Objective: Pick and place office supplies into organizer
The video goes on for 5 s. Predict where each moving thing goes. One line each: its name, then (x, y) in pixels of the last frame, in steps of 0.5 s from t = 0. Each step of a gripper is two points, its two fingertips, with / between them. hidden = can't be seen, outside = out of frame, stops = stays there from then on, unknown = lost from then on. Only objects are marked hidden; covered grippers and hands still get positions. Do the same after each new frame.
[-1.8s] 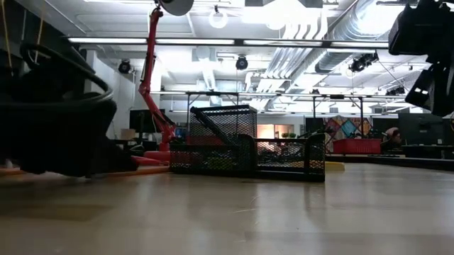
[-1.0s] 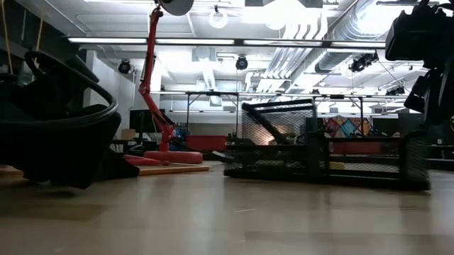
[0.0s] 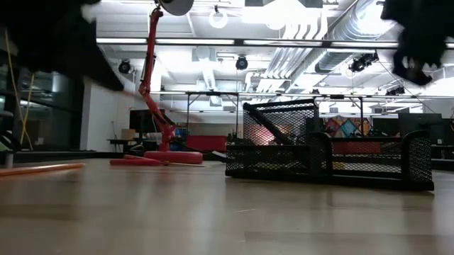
orange pencil: (131, 94) (208, 26) (220, 22) (232, 49) (247, 79) (262, 110) (268, 122) stops
robot's left gripper: (123, 81)/(123, 81) outside (183, 1)/(183, 1) (217, 12)/(217, 11) (224, 38)/(224, 38) (244, 38)/(243, 34) (237, 2)/outside outside (24, 60)/(26, 62) (18, 133)/(20, 137) (9, 152)/(11, 157)
robot's right gripper: (396, 38)/(389, 57) outside outside outside outside outside/(354, 2) outside/(355, 1) outside outside outside/(359, 6) outside/(363, 11)

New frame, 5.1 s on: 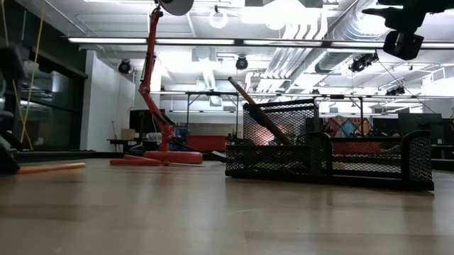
orange pencil: (32, 170) (67, 170) (93, 159) (123, 170) (146, 171) (152, 171) stops
robot's left gripper: (8, 160)/(10, 164) (29, 173)/(30, 175) (73, 146)/(73, 146) (91, 88)/(91, 88) (76, 70)/(76, 70) (171, 24)/(171, 24) outside (168, 45)/(173, 40) (177, 106)/(192, 102) (180, 121)/(191, 120) (221, 59)/(234, 52)
robot's right gripper: outside/(365, 11) (373, 11)/(369, 29) (374, 16)/(371, 34) (373, 8)/(369, 26) (372, 0)/(367, 19) outside/(360, 10) outside/(363, 3) outside outside outside outside

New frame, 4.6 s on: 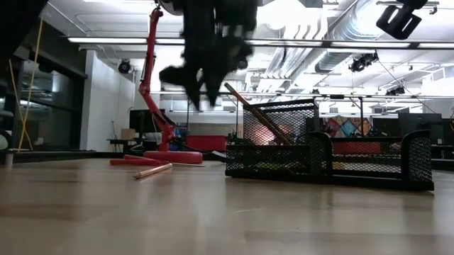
orange pencil: (152, 171) (152, 171) (152, 171) (152, 171) (152, 171) (147, 171) (136, 170) (124, 169) (129, 167) (145, 165) (155, 164)
robot's left gripper: (200, 106)/(212, 101) (219, 74)/(232, 66) (166, 106)/(180, 99) (154, 132)/(167, 129) (159, 148)/(173, 145) (155, 156)/(168, 154) (149, 163)/(161, 162) (149, 163)/(151, 163) (170, 148)/(171, 148) (178, 136)/(178, 136) (154, 140)/(154, 140)
robot's right gripper: outside outside outside outside outside outside outside/(371, 3) outside/(371, 4) outside/(366, 8) stops

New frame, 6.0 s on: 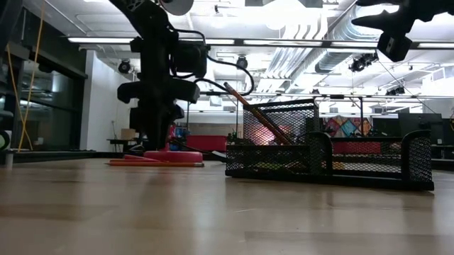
robot's left gripper: (162, 143)/(156, 141) (160, 141)/(157, 139) (160, 150)/(157, 147) (151, 154)/(148, 153) (154, 155)/(152, 155) (151, 165)/(149, 165) (151, 164)/(151, 164) (153, 147)/(153, 147) (160, 138)/(160, 138) (177, 95)/(177, 95) (158, 91)/(158, 91)
robot's right gripper: (357, 6)/(353, 22) (357, 6)/(353, 22) (356, 10)/(353, 26) (358, 9)/(354, 25) (358, 10)/(354, 26) (359, 13)/(355, 29) (358, 19)/(355, 34) (358, 19)/(355, 34) (361, 18)/(358, 34) (368, 14)/(364, 31) (368, 21)/(363, 37)

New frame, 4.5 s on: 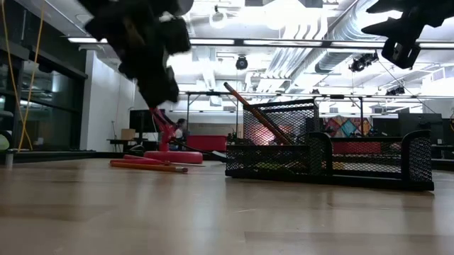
robot's left gripper: (177, 95)/(177, 95) (158, 91)/(158, 91) (149, 99)/(148, 98) (147, 117)/(146, 117) (152, 140)/(144, 137) (157, 147)/(147, 146) (146, 160)/(135, 162) (147, 169)/(138, 170) (146, 170)/(145, 170) (154, 159)/(154, 159) (154, 161)/(154, 161)
robot's right gripper: (368, 14)/(364, 31) (368, 21)/(363, 37) (359, 38)/(360, 53) (353, 56)/(356, 69) (342, 47)/(345, 62) (344, 34)/(346, 50) (344, 34)/(346, 51) stops

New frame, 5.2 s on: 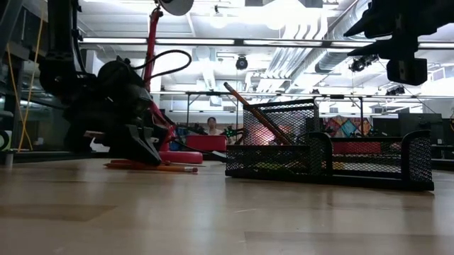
orange pencil: (150, 167) (150, 167) (150, 167) (149, 167) (149, 167) (152, 141) (154, 109) (182, 49) (202, 19) (211, 15) (212, 11)
robot's left gripper: (158, 159)/(158, 159) (161, 168)/(149, 169) (159, 172)/(149, 173) (154, 173)/(150, 174) (158, 168)/(158, 168) (163, 149)/(163, 149) (168, 102)/(168, 102) (203, 20)/(203, 20) (229, 0)/outside outside outside
robot's right gripper: (346, 38)/(348, 54) (344, 41)/(347, 57) (343, 42)/(347, 58) (343, 41)/(346, 56) (339, 40)/(342, 56) (339, 40)/(342, 55) (332, 42)/(335, 56) (316, 10)/(317, 24) outside/(300, 29) outside/(268, 11) outside/(250, 14)

